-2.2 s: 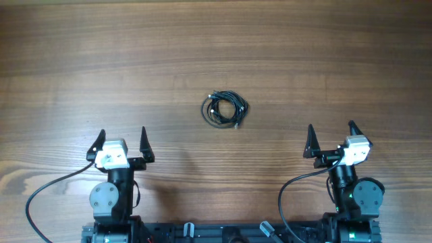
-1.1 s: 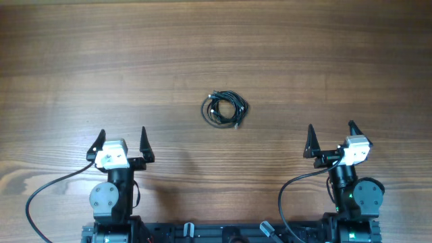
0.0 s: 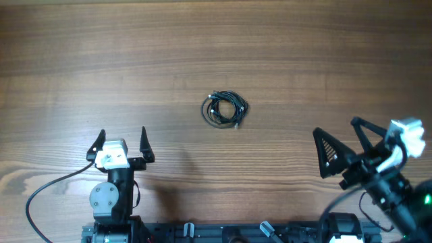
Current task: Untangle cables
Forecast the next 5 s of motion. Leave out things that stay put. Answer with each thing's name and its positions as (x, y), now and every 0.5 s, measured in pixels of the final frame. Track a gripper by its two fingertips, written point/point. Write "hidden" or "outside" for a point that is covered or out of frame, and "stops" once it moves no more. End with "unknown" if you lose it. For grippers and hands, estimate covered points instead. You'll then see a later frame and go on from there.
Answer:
thin black cable: (226, 108) (226, 108) (226, 108) (226, 108) (226, 108) (226, 108) (229, 101) (241, 97) (253, 101) (252, 102) (254, 95)
long black cable: (227, 108) (227, 108) (227, 108) (227, 108) (227, 108) (227, 108) (230, 102) (242, 99) (256, 104) (254, 106) (254, 99)
thick black USB cable: (224, 110) (224, 110) (224, 110) (224, 110) (224, 110) (224, 110) (227, 104) (241, 101) (257, 107) stops
robot's left gripper: (105, 130)/(142, 128) (153, 125)/(179, 146) (165, 118)/(190, 107) (197, 116)/(224, 104) (207, 121)/(221, 115) (214, 120)/(223, 117) (217, 116)/(217, 116) (225, 88)/(226, 88) (240, 95)/(240, 95) (209, 96)/(209, 95) (240, 82)/(240, 82)
robot's right gripper: (317, 129)/(352, 119) (301, 124)/(328, 127) (293, 106)/(318, 116) (245, 119)/(274, 122) (245, 118)/(275, 122) (246, 118)/(275, 122) (246, 118)/(276, 121) (251, 99)/(283, 108) (272, 104)/(276, 105) (261, 95)/(296, 103) (266, 81)/(287, 87)

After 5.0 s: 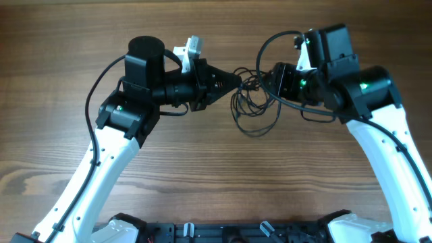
thin black cable: (254, 95) (256, 81) (259, 67) (268, 60) (272, 74) (241, 84) (227, 94) (211, 95) (186, 80) (150, 40) (135, 44)
robot's left gripper: (240, 82)/(240, 82) (244, 84)/(245, 84) (179, 107)/(191, 90) (175, 119)/(200, 96) (193, 105)/(217, 86) (196, 98)/(216, 93) (223, 95)/(235, 99) (229, 97)/(229, 97) (146, 24)/(146, 24) outside outside
robot's right gripper: (266, 81)/(287, 87) (275, 88)/(275, 88) (303, 54)/(303, 54) outside (266, 18)/(267, 18) (247, 49)/(247, 49) (228, 62)/(229, 62) (219, 58)/(229, 72) (228, 57)/(255, 79) (239, 66)/(271, 85) (238, 79)/(268, 97)

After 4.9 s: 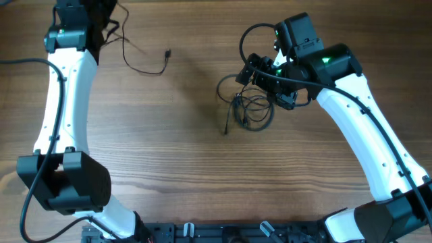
thin black cable: (132, 46) (128, 38) (96, 36) (97, 37) (97, 38) (98, 39) (89, 40) stops
robot's left gripper: outside outside (15, 12)/outside (76, 42)/(102, 29) (132, 37)/(158, 38) (143, 49)/(152, 51) (123, 25)/(123, 25) (90, 28)/(115, 14) (185, 77)/(215, 68) (234, 116)/(263, 110) (243, 118)/(262, 113)
robot's right gripper: (238, 79)/(268, 97) (237, 78)/(267, 96) (231, 92)/(262, 107) (231, 94)/(263, 109) (231, 94)/(263, 109) (232, 94)/(264, 108) (232, 94)/(264, 109) (236, 94)/(268, 108) (291, 98)/(324, 113) (311, 91)/(343, 111) (311, 88)/(342, 108)

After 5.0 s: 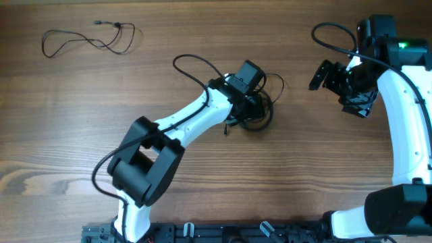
long black cable: (254, 101) (259, 99) (263, 113) (263, 113) (263, 113) (263, 112) (263, 104) (253, 84) (233, 60) (230, 48) (160, 54)
thick black USB cable: (248, 105) (248, 105) (246, 109) (246, 109) (246, 109) (246, 109) (246, 110) (244, 113) (239, 114) (238, 110) (240, 92)
robot's left gripper: (243, 117)/(262, 112) (255, 111)/(255, 111) (266, 86)/(268, 86) (234, 118)/(253, 113) (236, 122)/(248, 124) (244, 118)/(245, 118) (263, 96)/(263, 96) (257, 42)/(257, 42) (233, 5)/(233, 5) outside (100, 20)/(101, 20)
robot's right gripper: (311, 88)/(342, 108) (311, 89)/(342, 109) (286, 92)/(319, 106) (293, 88)/(326, 105) (294, 87)/(327, 104) (294, 87)/(327, 104) (293, 86)/(326, 103) (290, 86)/(322, 103) (243, 89)/(273, 92) (232, 87)/(263, 95) (276, 88)/(307, 98)

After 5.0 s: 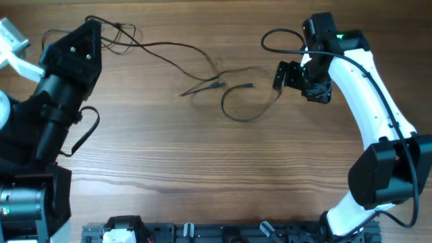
long black cable: (155, 54) (135, 57) (119, 60) (104, 63) (85, 71) (69, 88) (69, 99) (73, 100) (73, 98) (73, 95) (73, 94)
thick black USB cable: (240, 91) (197, 101) (195, 112) (193, 123) (192, 129) stops
robot's left gripper: (98, 22)/(98, 22) outside outside outside outside outside outside/(6, 79) (33, 106)/(46, 79) (50, 98)/(50, 98) (37, 95)/(34, 87) (75, 103)/(85, 76)
robot's right gripper: (275, 88)/(307, 98) (272, 89)/(303, 100) (258, 92)/(286, 101) (256, 91)/(284, 99) (256, 91)/(284, 99) (256, 91)/(284, 99) (256, 90)/(284, 99) (256, 89)/(283, 97) (256, 89)/(283, 97) (256, 89)/(283, 98) (240, 94)/(268, 99)

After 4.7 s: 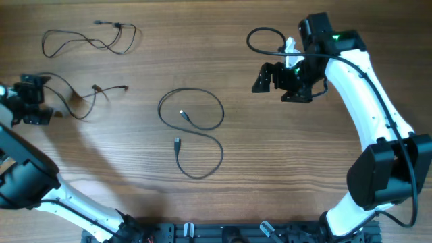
long black cable: (73, 94) (73, 94) (66, 91) (64, 95) (62, 98) (62, 98) (62, 91) stops
robot's left gripper: (52, 106)/(50, 77) (82, 108)/(95, 87) (70, 79)/(70, 79) (56, 102)/(70, 76) (42, 139)/(58, 113) (68, 148)/(80, 129) (90, 115)/(90, 114) (66, 94)/(69, 80) (144, 111)/(168, 90) (149, 95)/(176, 95) (158, 99)/(174, 101)
robot's right gripper: (253, 90)/(281, 98) (238, 95)/(267, 99) stops

